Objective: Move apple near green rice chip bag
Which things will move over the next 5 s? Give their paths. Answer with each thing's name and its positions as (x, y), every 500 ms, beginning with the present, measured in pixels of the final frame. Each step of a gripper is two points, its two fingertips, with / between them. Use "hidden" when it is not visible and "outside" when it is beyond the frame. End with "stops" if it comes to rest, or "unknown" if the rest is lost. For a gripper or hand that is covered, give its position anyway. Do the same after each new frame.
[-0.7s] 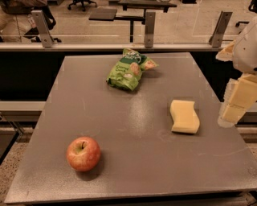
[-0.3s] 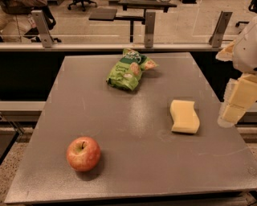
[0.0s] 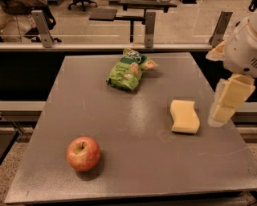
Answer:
red apple: (84, 154) (84, 154) (84, 154) (84, 154) (84, 154) (84, 154) (84, 154) (85, 151) (90, 143) (114, 114) (131, 99)
robot gripper: (215, 123)/(208, 57) (182, 134)/(172, 67) (156, 145)/(144, 78) (135, 156)/(121, 90) (114, 167)/(98, 102) (106, 172)/(89, 109) (99, 177)/(80, 116) (94, 173)/(79, 127) (96, 159)/(86, 130) (117, 129)/(111, 104) (132, 113)/(128, 90)

